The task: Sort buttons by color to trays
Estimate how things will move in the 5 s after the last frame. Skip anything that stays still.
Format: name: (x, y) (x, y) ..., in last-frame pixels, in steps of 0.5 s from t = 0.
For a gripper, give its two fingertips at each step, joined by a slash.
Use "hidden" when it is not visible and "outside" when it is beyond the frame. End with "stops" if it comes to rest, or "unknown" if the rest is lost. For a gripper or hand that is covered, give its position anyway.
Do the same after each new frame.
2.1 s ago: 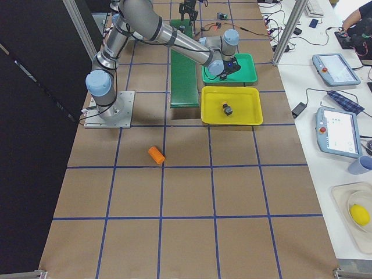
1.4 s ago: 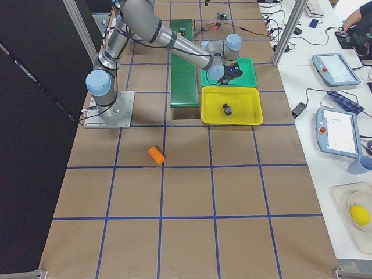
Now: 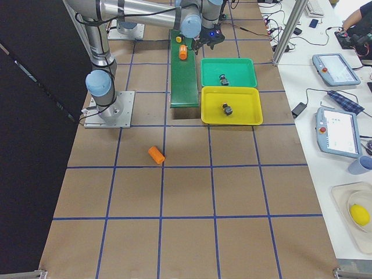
yellow-capped push button: (180, 38) (180, 39) (180, 41) (180, 43) (180, 45) (181, 47) (181, 48) (181, 50) (181, 52) (181, 54) (181, 56)
orange cylinder with white print: (183, 52) (183, 54) (183, 56) (183, 58) (183, 60) (184, 62) (184, 64) (184, 66) (184, 68) (184, 70) (184, 72)
robot's left gripper: (224, 15)/(221, 20) (221, 17)/(220, 19) (214, 8)/(212, 10) (193, 15)/(189, 16) (185, 21)/(181, 22) (188, 24)/(180, 26) (199, 9)/(188, 14) (207, 1)/(202, 7) (207, 2)/(207, 9) stops
robot's right gripper: (212, 50)/(197, 54) (207, 49)/(192, 54) (205, 49)/(190, 53) (202, 48)/(187, 52) (200, 46)/(185, 50) (200, 47)/(186, 51) (200, 49)/(185, 51) (199, 49)/(184, 50) (196, 47)/(181, 48) (194, 45)/(179, 47) (192, 51)/(179, 51)

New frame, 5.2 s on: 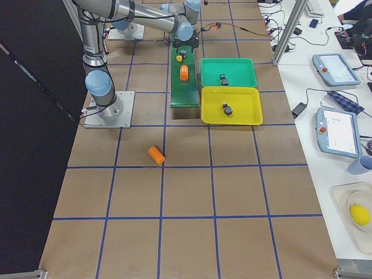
yellow-capped push button: (181, 56) (181, 58) (181, 59) (181, 60) (196, 67) (211, 73) (212, 82) (214, 90) (216, 98) stops
orange cylinder with white print: (184, 73) (184, 75) (184, 77) (184, 79) (184, 81) (184, 83) (184, 86) (185, 88) (185, 90) (185, 92) (185, 94)
robot's left gripper: outside/(207, 7) outside/(208, 7) outside/(208, 7) outside/(208, 6) outside/(208, 6) outside/(205, 5) outside outside stops
robot's right gripper: (192, 54)/(178, 53) (190, 58)/(177, 57) (187, 60)/(174, 59) (185, 60)/(179, 60) (196, 60)/(190, 61) (214, 72)/(208, 74) (219, 88)/(214, 90) (218, 94)/(213, 97) (219, 92)/(210, 97) (210, 73)/(198, 78) (193, 58)/(180, 61)

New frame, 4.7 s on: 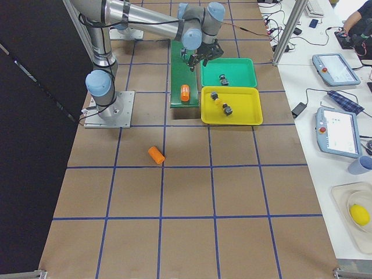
green-capped push button: (184, 55) (184, 57) (185, 59) (185, 61) (185, 62) (186, 64) (186, 66) (186, 68) (191, 66) (202, 64) (212, 68)
orange cylinder with white print: (185, 93) (185, 95) (185, 98) (185, 103) (184, 115) (183, 128) stops
robot's right gripper: (203, 66)/(191, 71) (190, 57)/(177, 60) (190, 56)/(176, 58) (187, 59)/(173, 61) (186, 60)/(173, 63) (189, 61)/(176, 63) (191, 59)/(177, 62) (187, 65)/(174, 68) (188, 64)/(183, 65) (204, 59)/(199, 61) (221, 63)/(216, 65)

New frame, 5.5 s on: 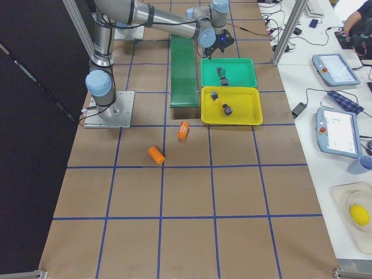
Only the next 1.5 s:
robot's right gripper: (222, 54)/(211, 60) (205, 38)/(195, 47) (192, 36)/(188, 47) (189, 39)/(187, 51)

